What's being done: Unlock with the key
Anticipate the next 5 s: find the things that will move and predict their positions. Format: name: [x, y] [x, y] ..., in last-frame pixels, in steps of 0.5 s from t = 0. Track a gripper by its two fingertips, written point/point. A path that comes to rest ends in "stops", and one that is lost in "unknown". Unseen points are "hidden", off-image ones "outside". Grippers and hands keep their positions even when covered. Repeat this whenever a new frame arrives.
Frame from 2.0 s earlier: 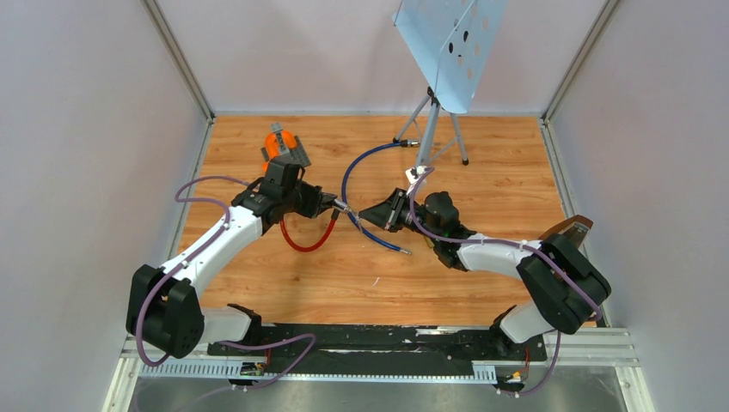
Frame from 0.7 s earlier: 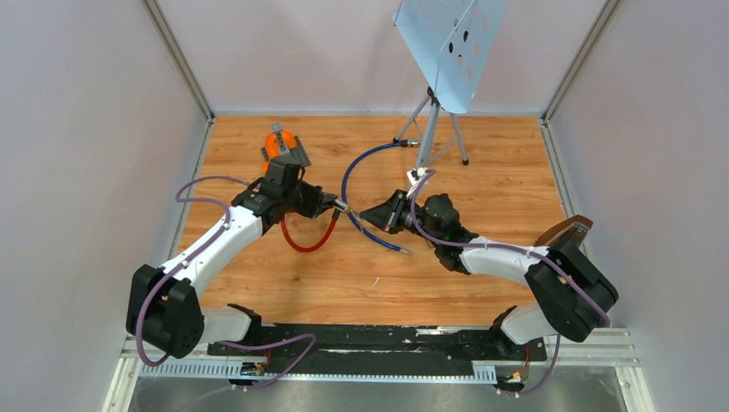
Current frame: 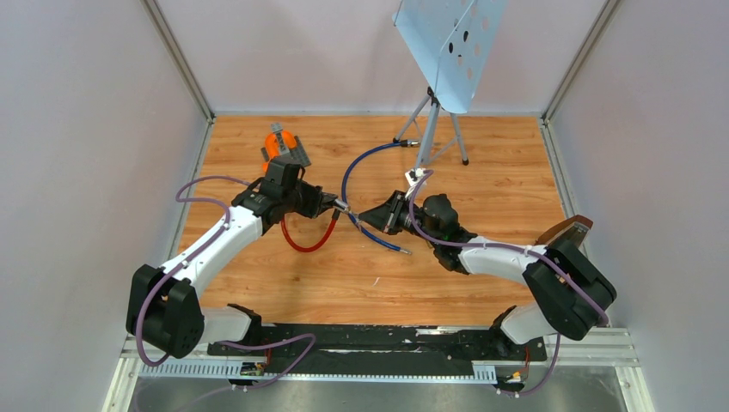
red cable lock: [311, 224] [311, 224] [311, 224] [312, 224] [311, 219] [310, 213] [307, 199] [307, 186] [306, 187] [304, 195] [302, 204]
small cable lock keys: [358, 220] [358, 220] [358, 220] [357, 219] [353, 215] [348, 211] [343, 212] [346, 212] [344, 211] [340, 214] [335, 218]
robot's left gripper: [334, 199]/[334, 199] [335, 199]/[335, 199] [335, 199]/[335, 199] [335, 198]/[335, 198] [336, 196]/[336, 196] [332, 190]/[332, 190] [323, 187]/[323, 187] [329, 183]/[329, 183] [326, 182]/[326, 182] [321, 192]/[321, 192] [319, 196]/[319, 196]
robot's right gripper: [359, 215]/[360, 215] [359, 214]/[359, 214] [359, 214]/[359, 214] [359, 213]/[359, 213] [355, 210]/[356, 210] [350, 204]/[350, 203] [344, 203]/[344, 203] [346, 205]/[346, 206] [365, 200]/[367, 204] [342, 222]/[353, 210] [336, 226]/[344, 213]

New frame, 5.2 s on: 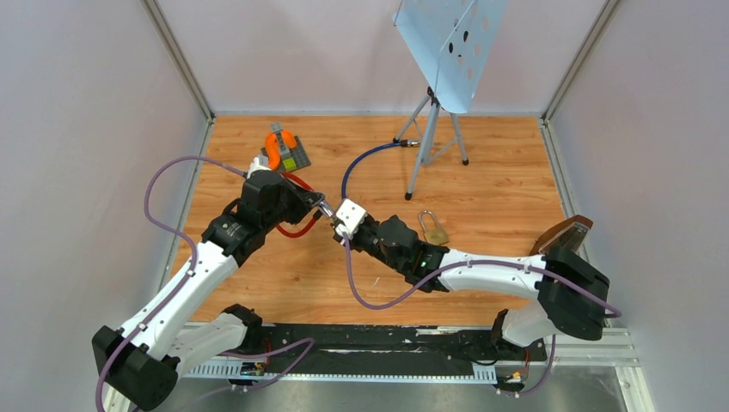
red cable lock: [301, 207] [301, 207] [302, 207] [302, 207] [311, 201] [319, 196] [326, 191] [332, 185] [347, 180] [350, 193] [342, 189]
small cable lock keys: [334, 220] [335, 220] [337, 220] [339, 219] [349, 216] [359, 212] [369, 210] [381, 209] [405, 192] [393, 190] [381, 169]
robot's left gripper: [320, 197]/[320, 197] [318, 195]/[318, 195] [320, 195]/[320, 195] [323, 196]/[323, 196] [324, 194]/[324, 194] [305, 187]/[332, 187] [339, 192]/[360, 215] [355, 210]/[355, 210] [338, 224]/[346, 235] [294, 209]/[321, 232] [247, 197]/[283, 204]
robot's right gripper: [333, 223]/[340, 213] [334, 216]/[334, 215] [340, 208]/[349, 200] [331, 209]/[338, 205] [328, 210]/[330, 209] [350, 202]/[353, 201] [355, 199]/[358, 199] [365, 198]/[367, 198] [394, 178]/[396, 179] [382, 178]/[385, 179] [371, 159]/[375, 160]

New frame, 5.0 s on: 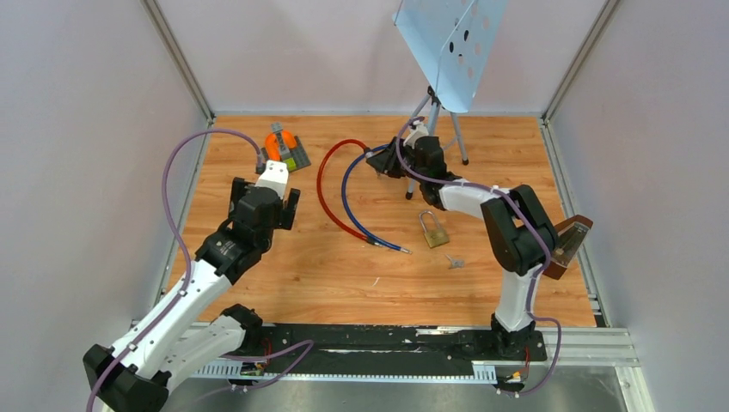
red cable lock: [342, 189] [328, 200] stops
small cable lock keys: [380, 168] hidden hidden [399, 183] stops
brass padlock: [434, 231] [434, 231] [434, 231] [434, 231] [434, 231] [434, 232] [418, 235] [370, 241] [349, 248] stops
robot's left gripper: [246, 197]/[282, 204] [230, 196]/[268, 198] [226, 197]/[264, 195] [226, 199]/[264, 197] [224, 200]/[263, 197] [225, 200]/[263, 197] [224, 200]/[263, 197] [217, 201]/[256, 196] [204, 204]/[243, 194] stops
robot's right gripper: [371, 159]/[375, 160] [365, 154]/[386, 152] [384, 169]/[415, 163] [424, 223]/[455, 228] [420, 238]/[451, 241] [427, 238]/[451, 239] [423, 242]/[441, 240] [360, 256]/[376, 247] [344, 258]/[368, 245] [400, 241]/[431, 237] [441, 251]/[467, 257]

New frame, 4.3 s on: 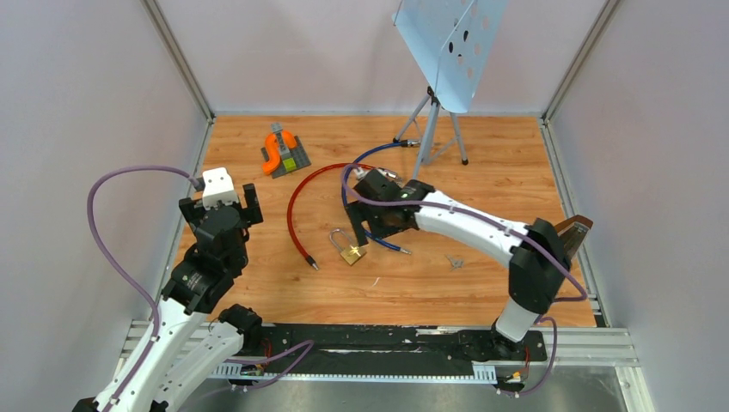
silver padlock keys: [454, 263] [456, 263] [457, 263] [441, 257] [417, 242] [397, 226] [386, 217] [384, 218] [385, 217] [382, 196] [382, 182]
robot's left gripper: [205, 204]/[244, 194] [206, 203]/[245, 194] [208, 202]/[248, 194] [224, 197]/[263, 193] [281, 194]/[313, 196] [334, 208]/[353, 202] [361, 205]/[374, 199] [378, 198]/[383, 195] [389, 199]/[389, 198] [387, 185]/[387, 185] [382, 165]/[382, 165]
robot's right gripper: [363, 241]/[393, 230] [441, 247]/[469, 252] [443, 260]/[467, 264] [445, 261]/[447, 261] [420, 238]/[420, 238] [397, 226]/[398, 226] [388, 217]/[388, 217] [386, 218]/[386, 218] [387, 219]/[387, 219] [392, 219]/[400, 211] [392, 199]/[399, 192]

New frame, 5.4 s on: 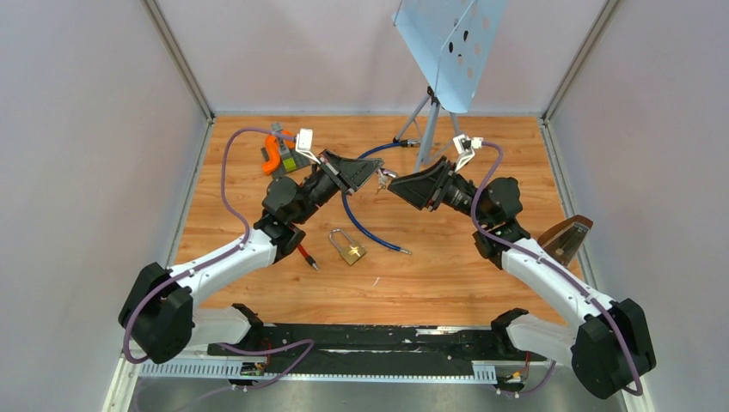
silver padlock keys: [382, 180] [386, 181] [388, 181] [389, 180] [394, 183] [400, 194] [405, 210] [407, 212] [409, 214] [406, 220] [400, 226]
robot's left gripper: [382, 160]/[382, 160] [387, 158]/[387, 158] [388, 159]/[388, 159] [388, 159]/[388, 159] [383, 167]/[388, 168] [337, 182]/[365, 180] [316, 238]/[347, 231] [328, 248]/[357, 234] [339, 257]/[360, 243] [343, 259]/[359, 249] [347, 243]/[362, 229]
robot's right gripper: [389, 184]/[391, 181] [389, 182]/[390, 179] [389, 179]/[390, 178] [389, 179]/[389, 179] [392, 180]/[392, 180] [403, 201]/[403, 201] [408, 210]/[408, 210] [409, 212]/[409, 212] [412, 214]/[412, 214] [411, 217]/[411, 217] [399, 229]/[400, 229]

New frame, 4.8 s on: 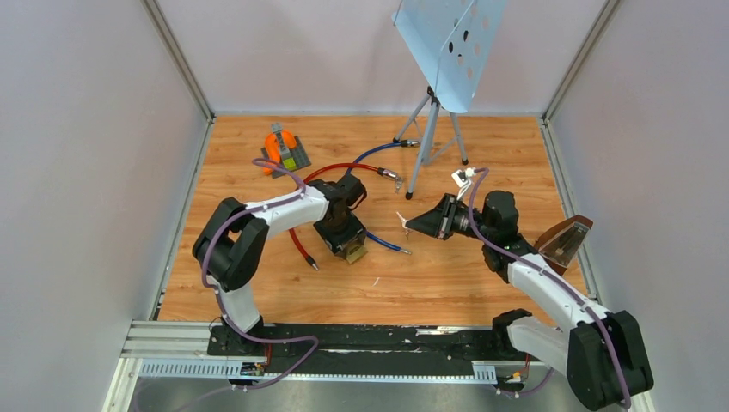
brass padlock: [350, 246] [352, 227] [354, 211] [356, 209] [357, 208] [357, 209] [357, 209] [359, 208] [361, 198] [365, 194] [367, 193]
silver padlock keys: [404, 224] [391, 231] [379, 236] [378, 232] [377, 228] [376, 227] [374, 227] [374, 224] [375, 218] [379, 216] hidden
robot's left gripper: [345, 255]/[361, 243] [349, 227]/[362, 211] [352, 222]/[365, 206] [354, 221]/[367, 204] [354, 219]/[367, 202] [354, 219]/[368, 203] [355, 220]/[368, 204] [356, 219]/[370, 203] [360, 210]/[372, 196] [366, 200]/[376, 190] [365, 202]/[377, 192]
robot's right gripper: [406, 223]/[406, 223] [388, 234]/[388, 234] [380, 234]/[380, 234] [379, 229]/[379, 229] [379, 227]/[379, 227] [378, 225]/[378, 225] [374, 225]/[375, 225] [372, 221]/[372, 221] [374, 215]/[375, 215] [376, 209]/[377, 211] [369, 212]/[382, 200]

